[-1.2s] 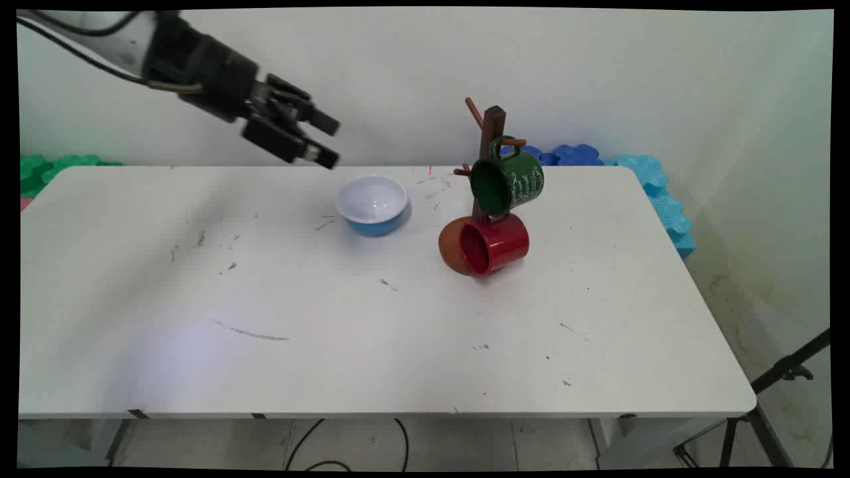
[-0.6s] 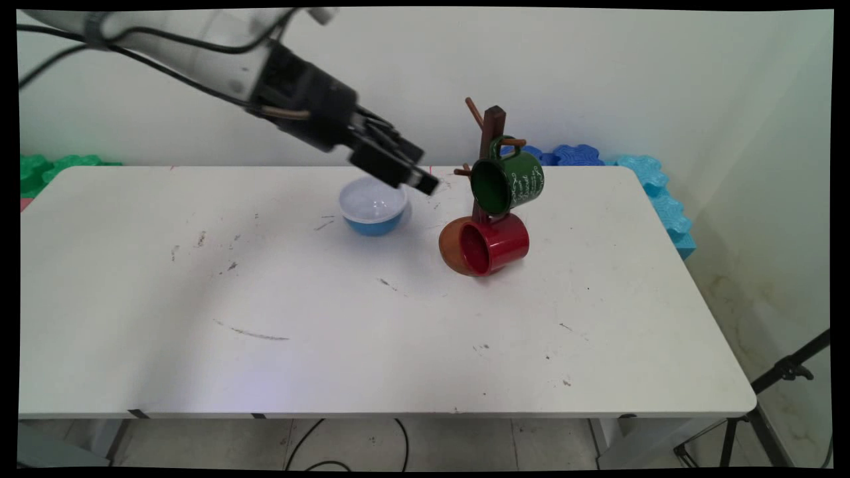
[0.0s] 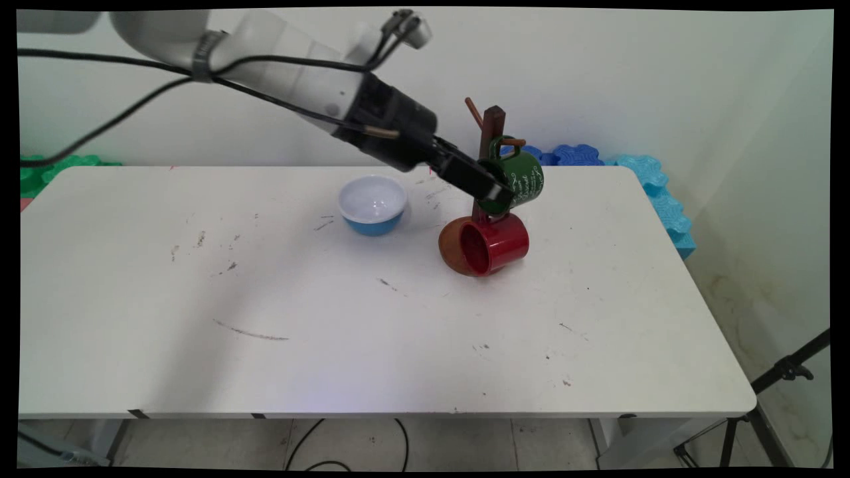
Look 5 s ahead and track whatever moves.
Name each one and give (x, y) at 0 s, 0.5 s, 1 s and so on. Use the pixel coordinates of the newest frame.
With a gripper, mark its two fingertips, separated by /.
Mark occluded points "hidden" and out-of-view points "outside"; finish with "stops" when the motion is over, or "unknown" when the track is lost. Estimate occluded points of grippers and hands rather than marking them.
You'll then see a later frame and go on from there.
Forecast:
green mug with white lettering: (507, 179) (507, 179) (507, 179) (507, 179) (507, 179) (518, 179) (520, 179) (522, 178) (524, 176) (512, 173) (459, 169)
black robot gripper: (510, 199)/(490, 169) (529, 212)/(500, 179) (535, 221)/(502, 185) (541, 224)/(505, 188) (549, 222)/(511, 187) (552, 217)/(524, 190) (548, 209)/(529, 190) (544, 202)/(534, 191) (543, 198)/(537, 191) (528, 199)/(524, 191) (470, 197)/(468, 190)

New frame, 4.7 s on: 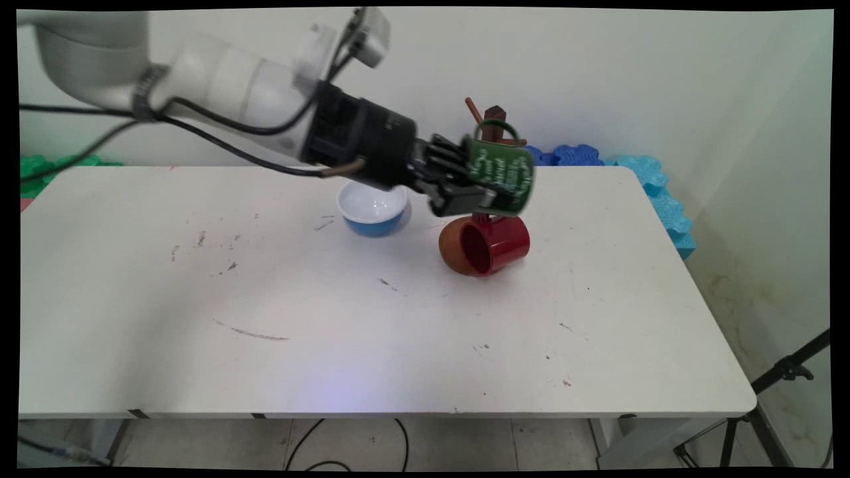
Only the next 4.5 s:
green mug with white lettering: (499, 173) (424, 166) (351, 175) (308, 184) (286, 202) (291, 215) (313, 227) (331, 234) (342, 242) (344, 256)
black robot gripper: (513, 200)/(510, 193) (433, 194)/(432, 188) (352, 206)/(352, 199) (305, 213)/(307, 207) (276, 230)/(280, 224) (280, 241)/(284, 236) (303, 252)/(307, 247) (319, 259)/(323, 254) (327, 268)/(334, 258) (319, 285)/(349, 246)

